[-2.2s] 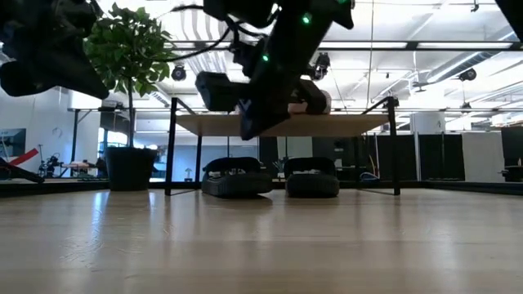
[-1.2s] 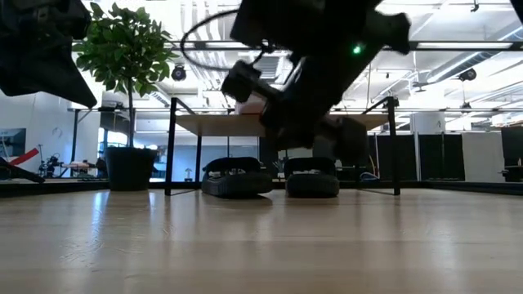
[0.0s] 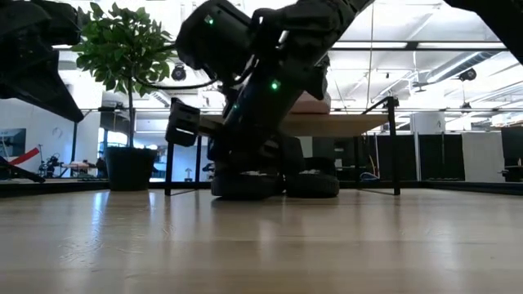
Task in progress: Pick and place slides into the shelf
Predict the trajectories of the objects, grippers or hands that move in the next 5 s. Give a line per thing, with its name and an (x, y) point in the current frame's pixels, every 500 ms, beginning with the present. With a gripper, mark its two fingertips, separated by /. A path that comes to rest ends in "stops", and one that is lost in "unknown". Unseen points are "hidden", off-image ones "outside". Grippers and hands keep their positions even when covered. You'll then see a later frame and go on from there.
robot's left gripper: (78, 116)/(78, 116) (77, 117)/(77, 117) (78, 116)/(78, 116) (78, 116)/(78, 116) (78, 116)/(78, 116) (77, 117)/(77, 117) (76, 120)/(76, 120) (75, 121)/(75, 121) (75, 121)/(75, 121) (77, 117)/(77, 117) (155, 20)/(155, 20)
robot's right gripper: (218, 175)/(218, 175) (222, 148)/(222, 148) (205, 152)/(205, 152) (206, 170)/(206, 170) (221, 175)/(221, 175) (225, 174)/(225, 174) (222, 122)/(222, 122) (303, 164)/(303, 164) (315, 184)/(315, 184) (313, 158)/(313, 158) outside

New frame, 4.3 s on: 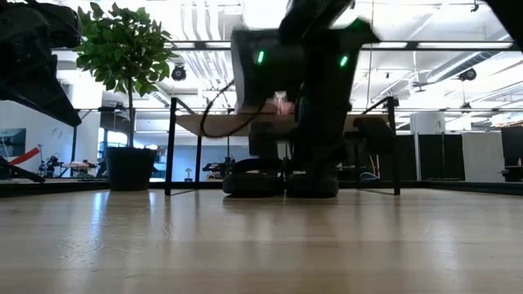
robot's left gripper: (75, 121)/(75, 121) (99, 68)/(99, 68) outside outside (210, 16)/(210, 16) (186, 36)/(186, 36) (156, 49)/(156, 49) (142, 77)/(142, 77) (137, 87)/(137, 87) (139, 92)/(139, 92) (139, 92)/(139, 92)
robot's right gripper: (313, 182)/(313, 182) (271, 45)/(271, 45) outside outside (368, 16)/(368, 16) (380, 64)/(380, 64) (388, 68)/(388, 68) (405, 75)/(405, 75) (405, 79)/(405, 79) stops

